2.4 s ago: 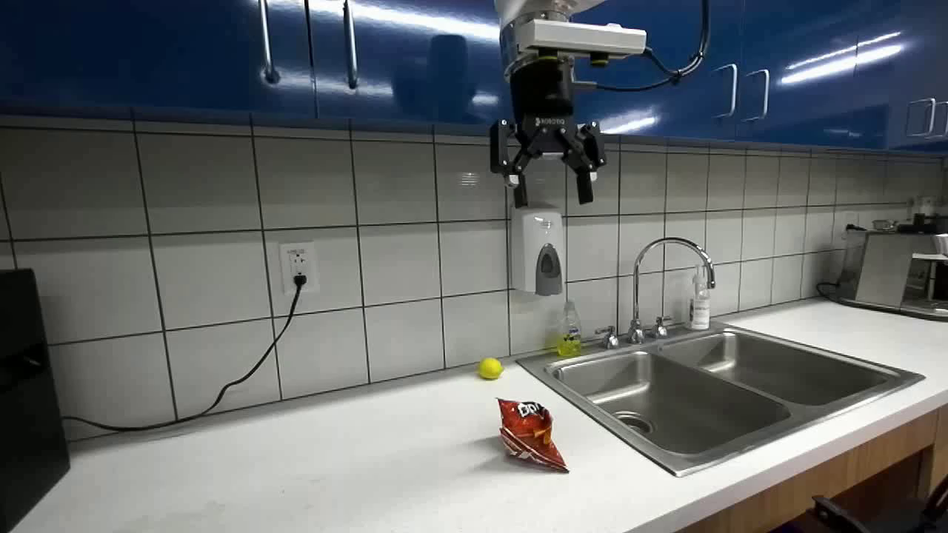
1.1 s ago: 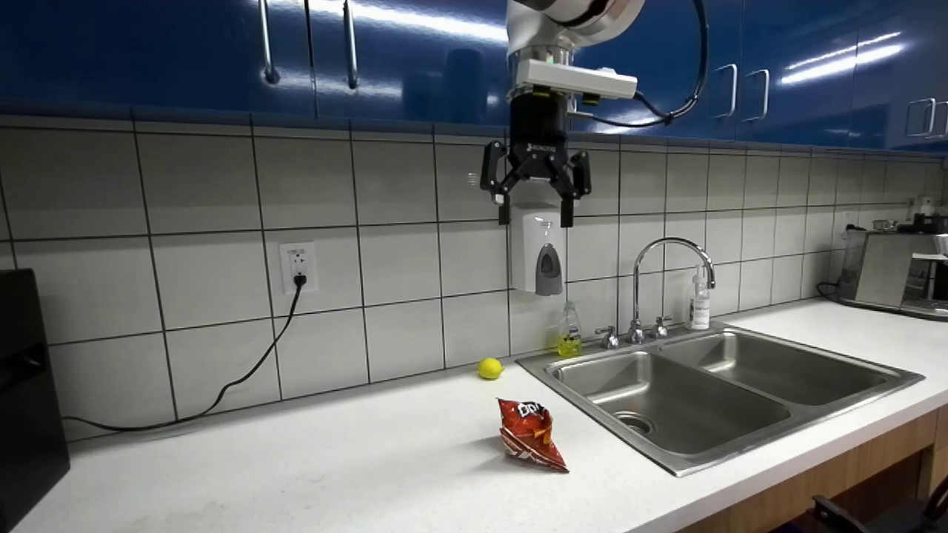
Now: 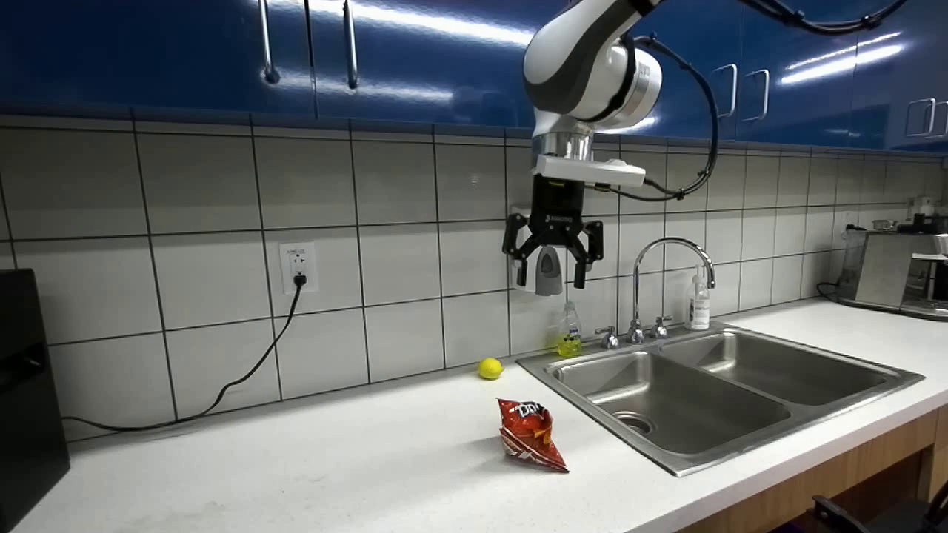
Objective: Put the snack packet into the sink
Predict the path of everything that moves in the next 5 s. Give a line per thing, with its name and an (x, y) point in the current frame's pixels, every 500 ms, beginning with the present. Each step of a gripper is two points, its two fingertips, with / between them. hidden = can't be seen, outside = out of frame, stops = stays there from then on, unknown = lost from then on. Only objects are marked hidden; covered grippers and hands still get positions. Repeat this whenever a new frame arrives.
gripper: (576, 286)/(524, 284) (574, 331)/(526, 331) (576, 368)/(528, 367) (573, 394)/(526, 391) (567, 409)/(521, 404) (564, 419)/(518, 412) (568, 422)/(522, 412) (569, 427)/(522, 416) (555, 432)/(530, 425) (542, 436)/(541, 435) (542, 437)/(542, 437)

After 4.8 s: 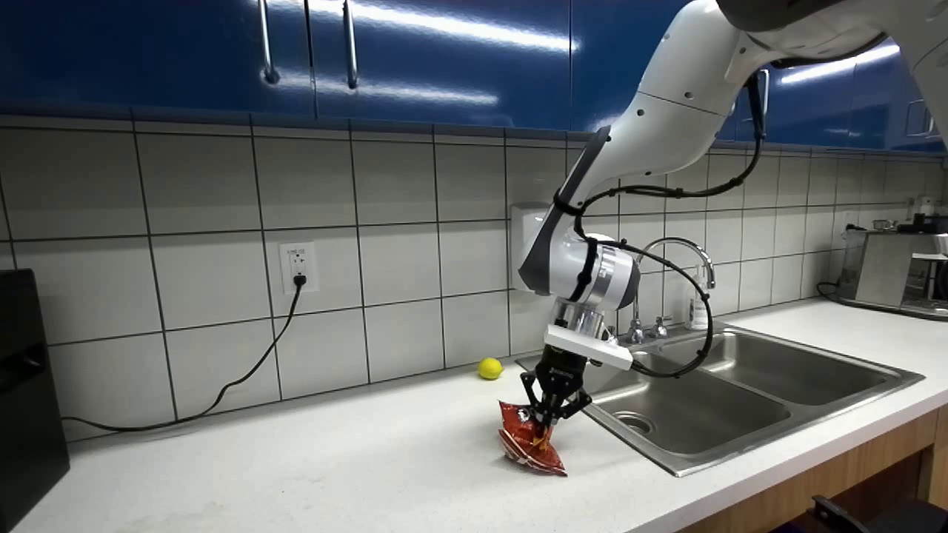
red Doritos snack packet: (529, 440) (531, 440) (528, 430) (530, 412) (536, 392) (542, 373) (566, 364) (598, 355) (624, 352) (631, 351) (635, 355)
gripper: (542, 437)/(542, 437) (544, 437)/(544, 437) (543, 429)/(543, 429) (537, 405)/(536, 405) (542, 382)/(541, 382) (553, 367)/(552, 367) (574, 360)/(574, 360) (607, 352)/(607, 352) (640, 347)/(639, 347) stops

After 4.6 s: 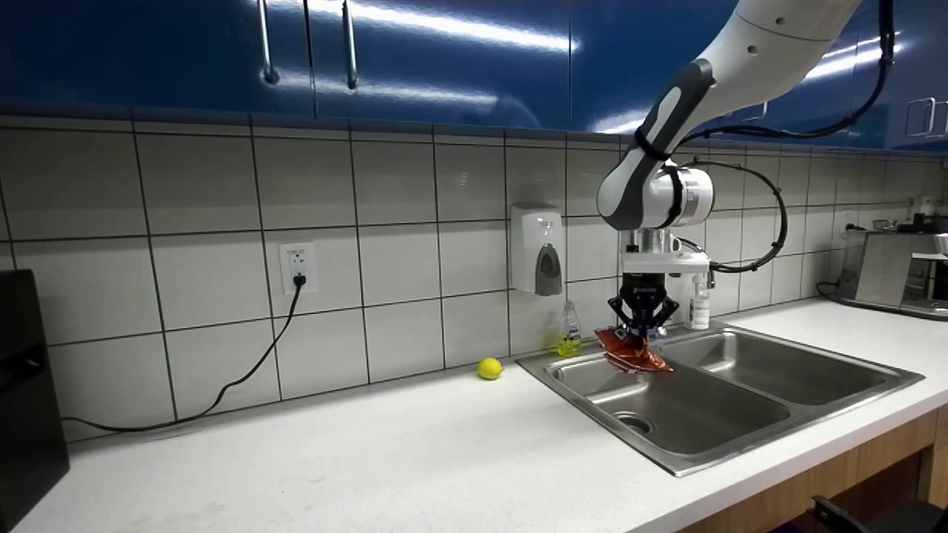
red Doritos snack packet: (631, 351) (637, 356) (656, 372) (665, 391) (672, 410) (673, 426) stops
gripper: (642, 347)/(642, 347) (646, 352)/(646, 352) (666, 368)/(666, 368) (676, 389)/(676, 389) (682, 407)/(682, 407) (685, 424)/(684, 424) (685, 434)/(684, 434) (691, 430)/(672, 430) (695, 408)/(655, 407) (688, 389)/(648, 390) (687, 381)/(649, 385)

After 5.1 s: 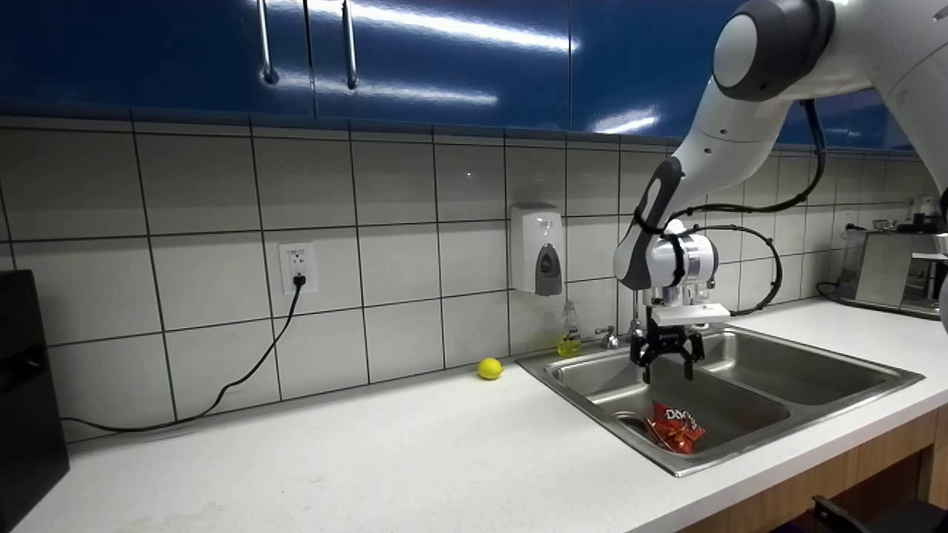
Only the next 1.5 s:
gripper: (687, 379)/(650, 384) (700, 368)/(662, 373) (723, 363)/(685, 372) (741, 354)/(702, 364)

